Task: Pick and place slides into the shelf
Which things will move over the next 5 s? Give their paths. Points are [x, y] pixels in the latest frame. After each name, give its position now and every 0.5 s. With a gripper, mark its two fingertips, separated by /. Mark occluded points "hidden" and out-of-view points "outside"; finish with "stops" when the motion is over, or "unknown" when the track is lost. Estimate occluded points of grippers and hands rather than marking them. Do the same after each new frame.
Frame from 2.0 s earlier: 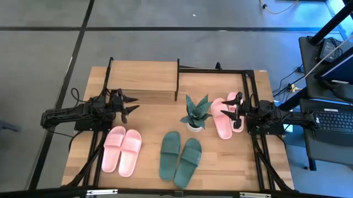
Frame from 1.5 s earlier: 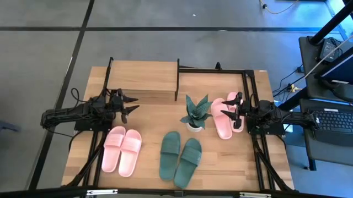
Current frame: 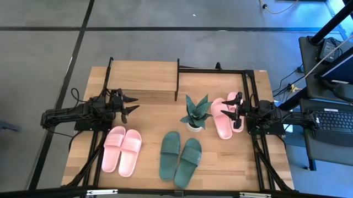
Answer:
robot's left gripper: [138, 100]/[140, 106] [138, 100]/[140, 106] [138, 100]/[140, 106] [138, 100]/[140, 106] [138, 100]/[140, 106] [138, 102]/[138, 108] [139, 115]/[137, 122] [139, 124]/[138, 129] [132, 137]/[133, 139] [134, 138]/[134, 142] [133, 139]/[133, 146]

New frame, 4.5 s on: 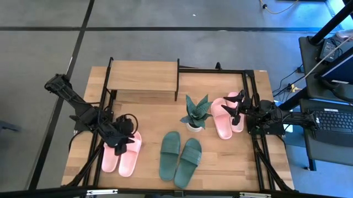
pink slide sandal: [113, 149] [113, 149] [113, 149] [113, 149] [113, 149] [113, 149] [113, 149] [113, 148] [112, 148] [119, 143] [133, 127]
robot's left gripper: [134, 138]/[134, 142] [133, 139]/[133, 146] [122, 142]/[122, 150] [115, 141]/[117, 149] [111, 140]/[112, 147] [114, 137]/[115, 144] [114, 135]/[115, 142] [114, 136]/[115, 141] [114, 138]/[114, 138] [118, 139]/[118, 140] [133, 115]/[133, 115]

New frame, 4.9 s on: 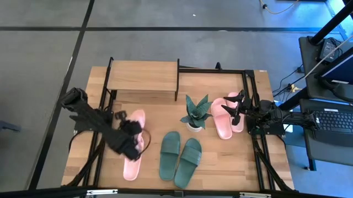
pink slide sandal: [133, 131] [136, 113] [133, 111] [129, 110] [124, 111] [122, 111] [124, 110] [125, 109] stops
robot's left gripper: [133, 121]/[133, 121] [134, 102]/[134, 102] [130, 101]/[130, 101] [127, 104]/[127, 104] [121, 106]/[121, 106] [124, 105]/[124, 105] [124, 103]/[125, 105] [125, 101]/[125, 102] [127, 100]/[127, 101] [126, 99]/[127, 102] [125, 102]/[126, 108]

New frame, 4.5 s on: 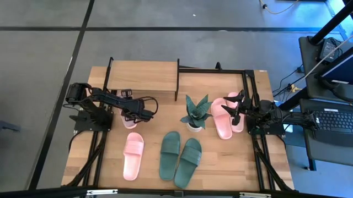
robot's left gripper: [126, 99]/[127, 102] [125, 102]/[126, 108] [126, 103]/[127, 109] [148, 118]/[149, 123] [136, 122]/[139, 126] [132, 117]/[135, 122] [130, 112]/[134, 116] [128, 110]/[132, 114] [128, 110]/[131, 114] [122, 118]/[125, 124] [121, 128]/[123, 134]

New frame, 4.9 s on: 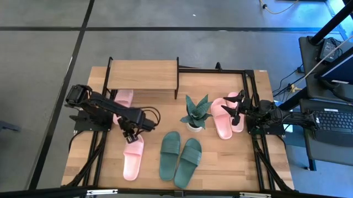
pink slide sandal: [122, 103] [123, 101] [124, 99] [125, 94] [126, 91] stops
robot's left gripper: [122, 128]/[124, 133] [119, 129]/[122, 134] [117, 124]/[119, 129] [118, 119]/[121, 123] [119, 114]/[122, 118] [120, 110]/[124, 114] [122, 106]/[125, 111] [131, 123]/[133, 129] [138, 147]/[138, 154] [134, 149]/[135, 155] [133, 144]/[133, 150]

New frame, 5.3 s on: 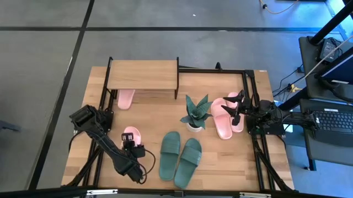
pink slide sandal: [131, 150] [136, 141] [139, 129] [140, 117] [141, 104] [140, 103] [138, 102] stops
robot's left gripper: [132, 143]/[132, 146] [132, 137]/[132, 137] [141, 110]/[141, 110] [147, 101]/[147, 101] [142, 99]/[142, 99] [141, 99]/[141, 99] [137, 98]/[137, 98] [138, 97]/[137, 99] [137, 97]/[136, 102] [138, 100]/[137, 106] [134, 113]/[133, 119]

